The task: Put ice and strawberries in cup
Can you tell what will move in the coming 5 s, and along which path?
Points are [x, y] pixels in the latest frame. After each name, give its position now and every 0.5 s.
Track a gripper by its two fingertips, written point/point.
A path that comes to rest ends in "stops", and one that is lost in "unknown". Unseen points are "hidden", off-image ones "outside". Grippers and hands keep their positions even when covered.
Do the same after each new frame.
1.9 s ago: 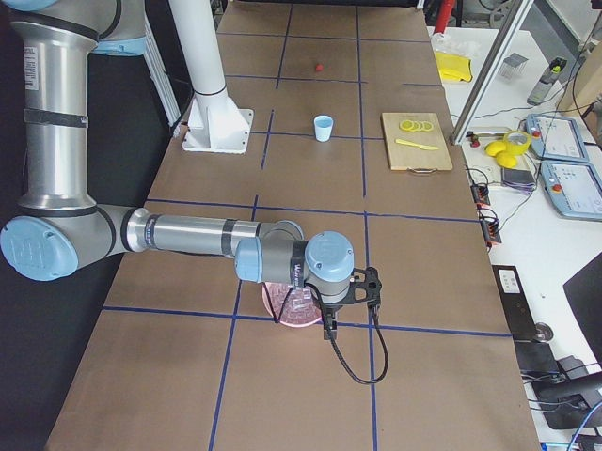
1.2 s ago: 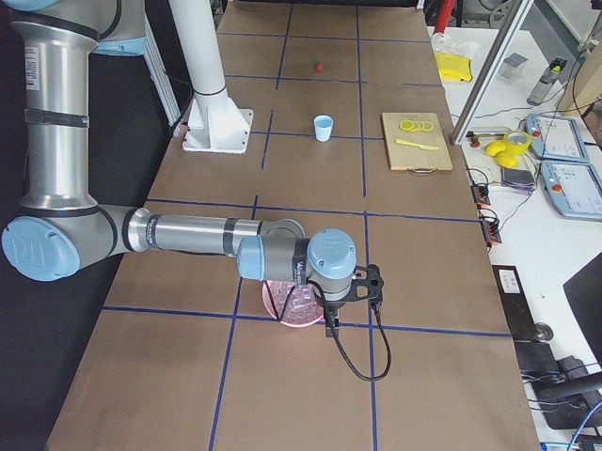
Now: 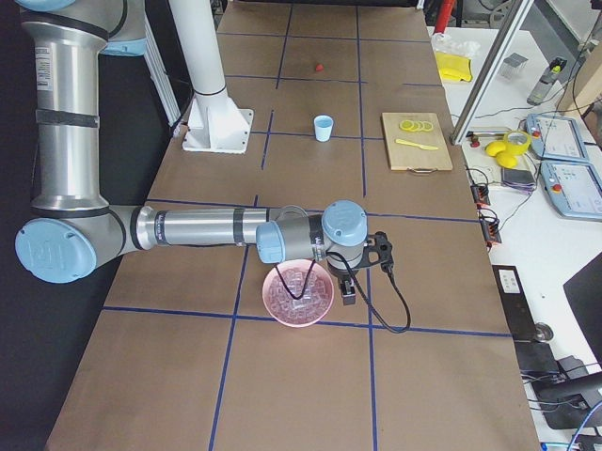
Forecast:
black robot gripper: [349, 304]/[348, 300] [341, 303]/[340, 298] [333, 302]/[332, 297] [331, 300]/[330, 295] [330, 298]/[329, 293] [327, 299]/[326, 294] [318, 304]/[317, 299] [314, 306]/[314, 300] [313, 305]/[313, 298] stops

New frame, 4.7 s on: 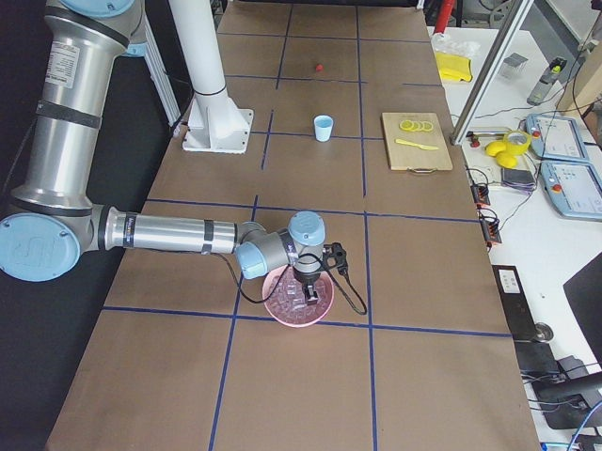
clear ice cube: [311, 300] [312, 297] [312, 294] [322, 270] [340, 225] [349, 181] [337, 140] [327, 114] [323, 113] [324, 116] [324, 119]
black robot gripper: [311, 303]/[311, 297] [312, 300]/[312, 294] [312, 297]/[312, 292] [321, 273]/[322, 267] [338, 228]/[342, 223] [347, 185]/[351, 180] [336, 142]/[339, 139] [327, 115]/[329, 113] [322, 114]/[325, 112] [323, 117]/[326, 115] [323, 120]/[326, 118]

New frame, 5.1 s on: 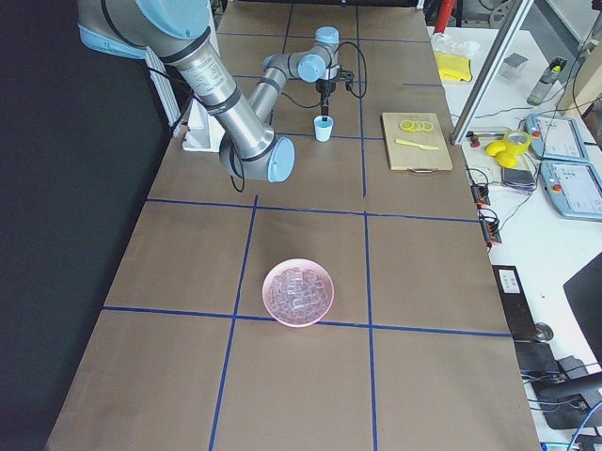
black robot gripper: [324, 120]/[326, 118] [326, 123]/[329, 121] [327, 131]/[329, 128] [319, 167]/[320, 164] [312, 204]/[312, 200] [307, 249]/[307, 244] [303, 265]/[303, 260] [298, 281]/[298, 276] [297, 289]/[297, 284] [297, 292]/[297, 287] [295, 294]/[295, 289]

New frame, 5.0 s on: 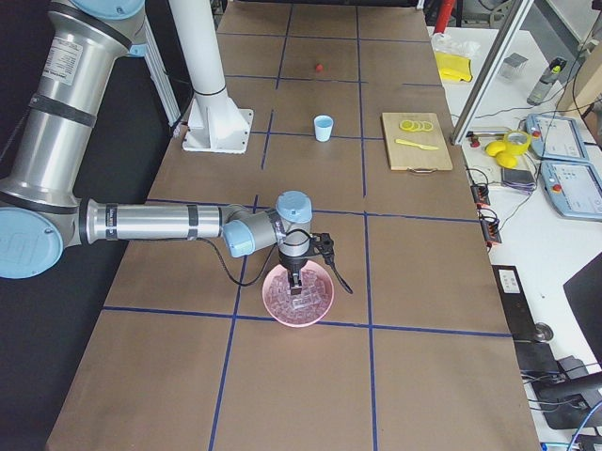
clear ice cube: [293, 296] [293, 296] [293, 296] [293, 296] [293, 296] [294, 292] [303, 261] [313, 222] [319, 189] [321, 161] [324, 133]
black robot gripper: [295, 294]/[295, 288] [294, 296]/[294, 290] [293, 297]/[293, 291] [292, 298]/[293, 292] [292, 300]/[293, 293] [294, 295]/[294, 289] [302, 263]/[303, 258] [313, 225]/[314, 219] [318, 192]/[320, 186] [320, 163]/[323, 159] [323, 135]/[325, 131]

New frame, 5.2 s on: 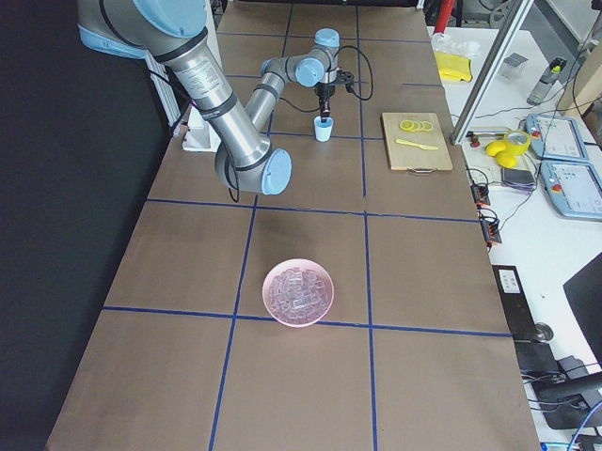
black robot gripper: [324, 121]/[326, 118] [322, 121]/[325, 118] [321, 120]/[325, 118] [321, 120]/[325, 117] [325, 119]/[328, 117] [325, 126]/[328, 124] [322, 139]/[325, 136] [323, 168]/[325, 165] [325, 206]/[328, 202] [326, 244]/[329, 239] [322, 278]/[323, 273]

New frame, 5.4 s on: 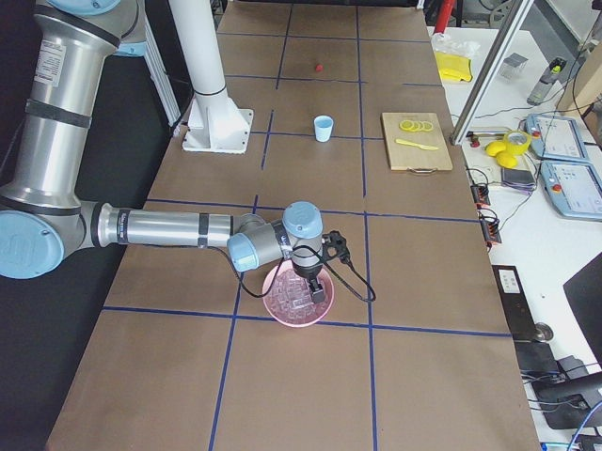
clear ice cube: [306, 310] [306, 310] [306, 310] [306, 310] [306, 310] [306, 306] [307, 303] [317, 279] [333, 229] [331, 190] [329, 151]
black robot gripper: [318, 303]/[318, 298] [313, 309]/[313, 303] [309, 312]/[309, 306] [306, 313]/[307, 307] [305, 313]/[306, 307] [306, 310]/[306, 303] [306, 306]/[307, 300] [316, 283]/[317, 277] [331, 233]/[334, 227] [329, 193]/[333, 188] [327, 154]/[331, 150]

